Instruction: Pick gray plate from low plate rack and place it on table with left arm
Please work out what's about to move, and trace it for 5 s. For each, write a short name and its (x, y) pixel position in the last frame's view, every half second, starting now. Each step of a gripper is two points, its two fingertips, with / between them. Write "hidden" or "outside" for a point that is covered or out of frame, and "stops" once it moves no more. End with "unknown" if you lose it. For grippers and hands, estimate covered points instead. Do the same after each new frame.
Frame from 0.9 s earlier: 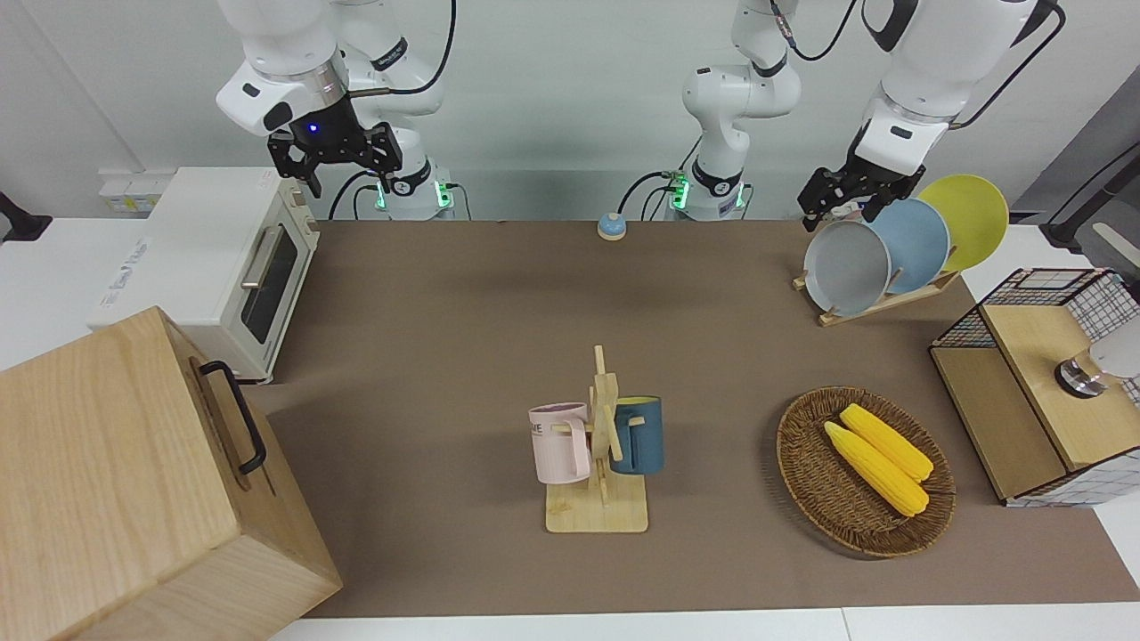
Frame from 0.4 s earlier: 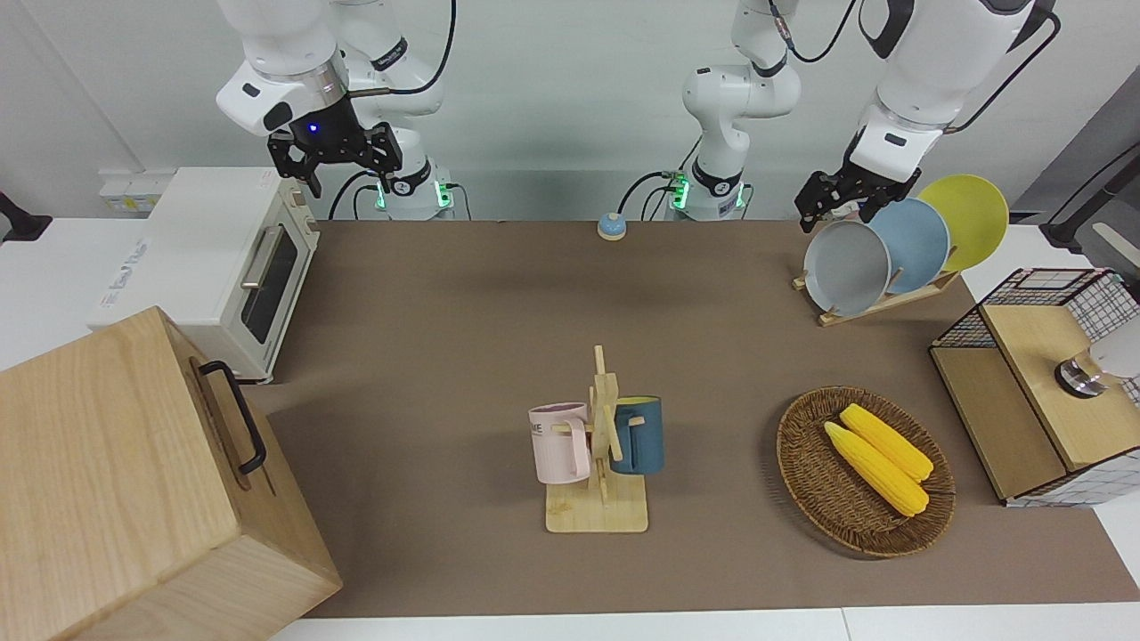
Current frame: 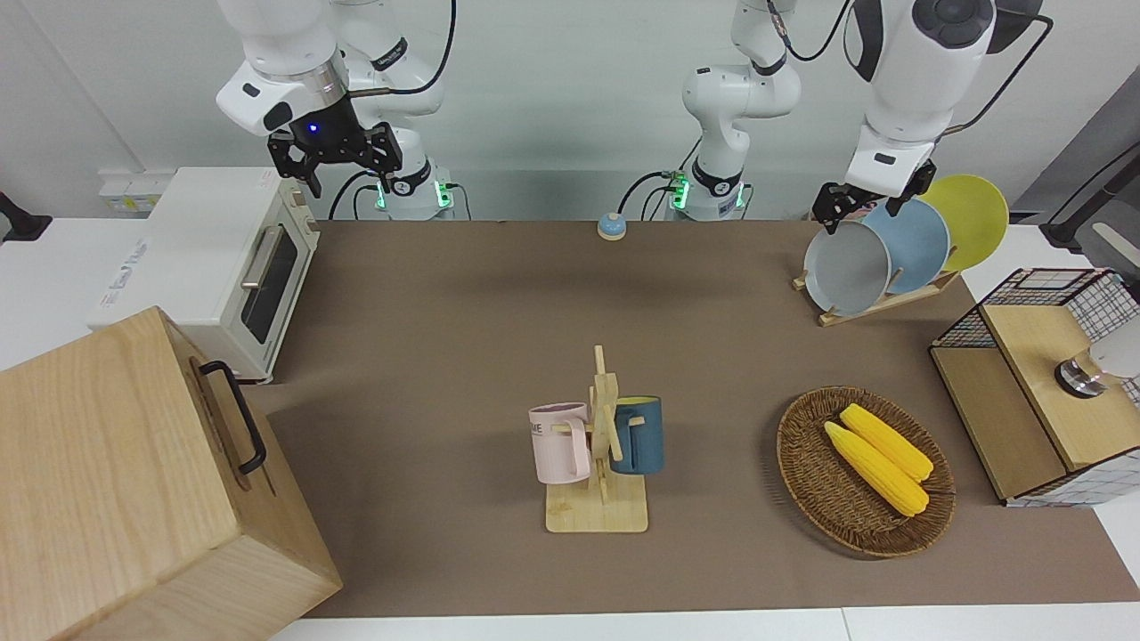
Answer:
gray plate: (848, 267) (848, 267) (848, 267) (848, 267) (848, 267) (849, 265) (839, 258) (823, 251) (763, 259) (731, 279) (710, 294)
robot's left gripper: (833, 229)/(890, 212) (851, 230)/(910, 211) (853, 236)/(907, 219) (856, 252)/(907, 236) (873, 255)/(889, 251) (890, 248)/(892, 247) (894, 240)/(896, 240) (883, 229)/(885, 229) (811, 244)/(813, 243) (775, 272)/(777, 271) (753, 286)/(755, 285)

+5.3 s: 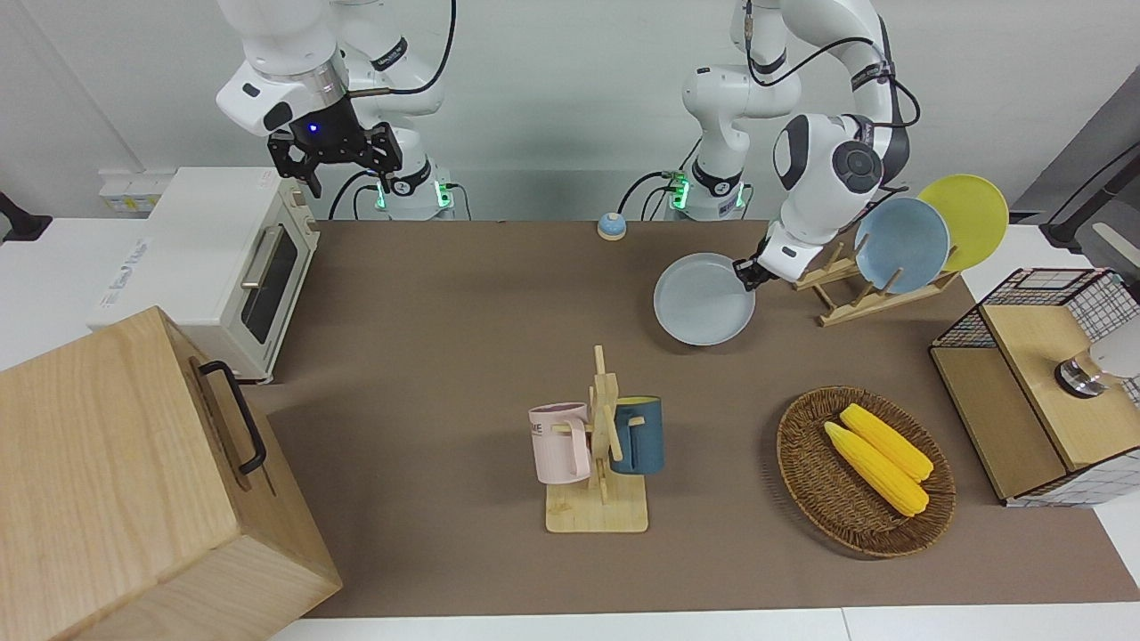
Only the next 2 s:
robot's left gripper: (748, 286)/(750, 286) (739, 284)/(747, 283) (731, 288)/(770, 282) (760, 273)/(808, 265) (790, 249)/(841, 241)

